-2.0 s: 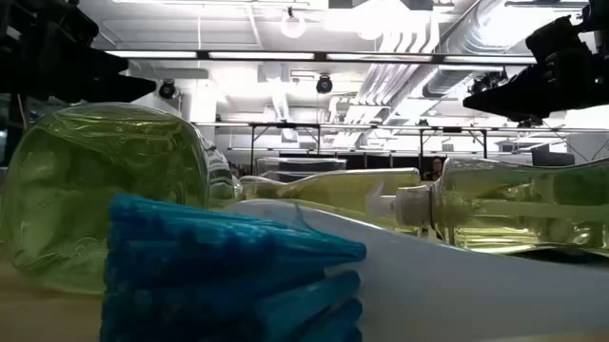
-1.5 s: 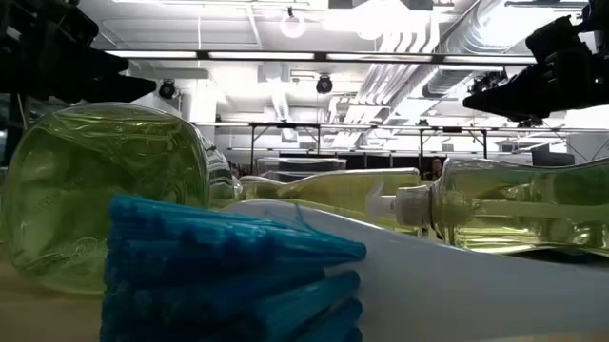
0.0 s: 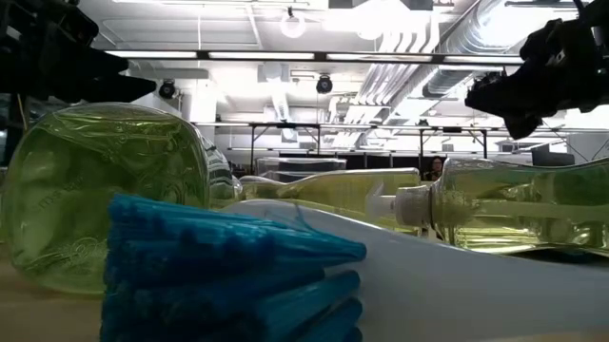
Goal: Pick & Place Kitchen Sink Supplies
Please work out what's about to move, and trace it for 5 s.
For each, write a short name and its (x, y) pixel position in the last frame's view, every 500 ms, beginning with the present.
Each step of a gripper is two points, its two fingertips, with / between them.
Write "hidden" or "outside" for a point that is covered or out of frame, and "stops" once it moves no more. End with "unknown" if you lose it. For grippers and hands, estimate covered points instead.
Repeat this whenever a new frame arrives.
robot's right gripper: (466, 100)/(464, 104) (469, 100)/(467, 105) (463, 107)/(463, 117) (463, 93)/(470, 109) (489, 133)/(510, 140) (513, 176)/(535, 177) (522, 202)/(541, 198) (516, 208)/(534, 204) (522, 223)/(539, 220) (518, 228)/(535, 224) (522, 227)/(528, 226)

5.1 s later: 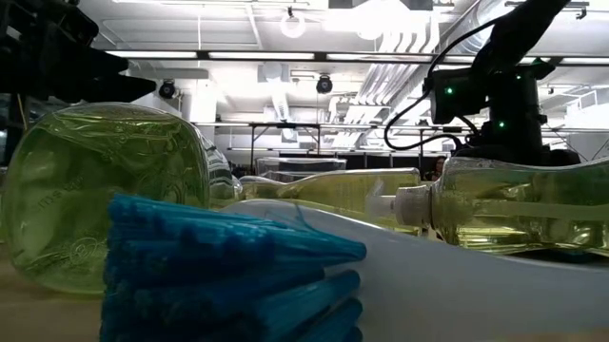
yellow-green dish brush: hidden hidden hidden (414, 130) (385, 160) (389, 168) (390, 169) hidden hidden hidden hidden
robot's right gripper: (524, 227)/(529, 227) (534, 192)/(538, 192) (447, 122)/(450, 123) (381, 127)/(384, 129) (371, 163)/(375, 164) (384, 172)/(387, 173) (384, 172)/(389, 174) (384, 171)/(392, 175) (391, 174)/(399, 177) (377, 177)/(387, 178) (377, 190)/(388, 190)

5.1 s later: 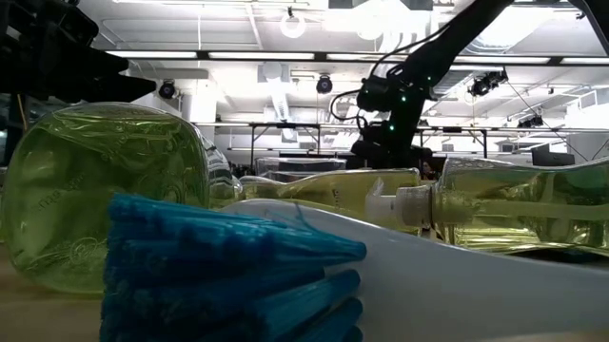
robot's right gripper: (376, 191)/(386, 190) (380, 191)/(384, 191) (376, 188)/(377, 188) (381, 166)/(382, 167) (384, 181)/(386, 182) (384, 187)/(388, 188) (391, 184)/(396, 185) (428, 169)/(433, 169) (441, 134)/(445, 133) (519, 164)/(524, 163) (605, 202)/outside

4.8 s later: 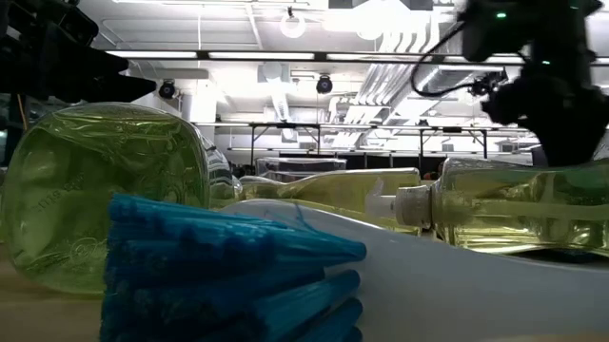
blue sponge: hidden hidden hidden hidden hidden hidden (494, 140) (389, 106) (327, 125) (318, 145) (323, 148)
robot's right gripper: (570, 181)/(585, 181) outside outside outside outside outside (514, 155)/(515, 155) (376, 99)/(376, 99) (316, 125)/(316, 125) (313, 138)/(313, 138) (319, 142)/(319, 143)

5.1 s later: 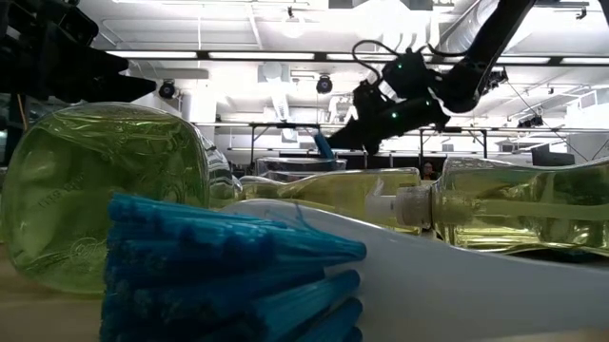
blue sponge: (324, 149) (329, 158) (329, 165) hidden hidden hidden hidden hidden hidden hidden hidden
robot's right gripper: (322, 146)/(322, 147) (326, 153)/(327, 154) (328, 158)/(329, 160) (328, 158)/(330, 161) (328, 134)/(330, 137) (350, 129)/(351, 134) (384, 162)/(383, 165) (405, 173)/(404, 175) (425, 200)/(418, 197) (424, 231)/(417, 225) (426, 240)/(424, 238)

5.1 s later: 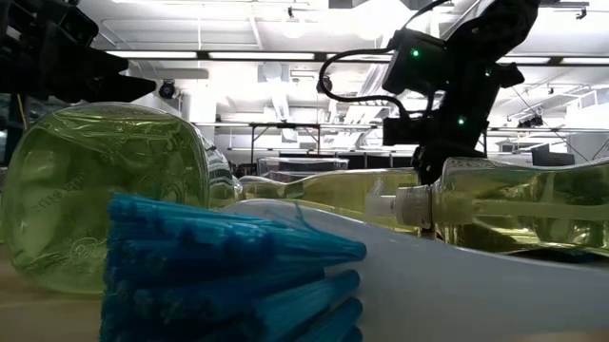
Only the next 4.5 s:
blue sponge: hidden hidden (316, 116) (318, 118) (321, 123) (319, 141) (322, 149) (324, 155) (324, 160) (321, 165)
robot's right gripper: (425, 240)/(424, 238) (403, 210)/(403, 210) (353, 158)/(353, 158) (319, 110)/(319, 110) (323, 115)/(323, 115) (318, 138)/(318, 138) (323, 146)/(323, 147) (327, 154)/(327, 155) (327, 155)/(329, 158) (327, 155)/(331, 161)

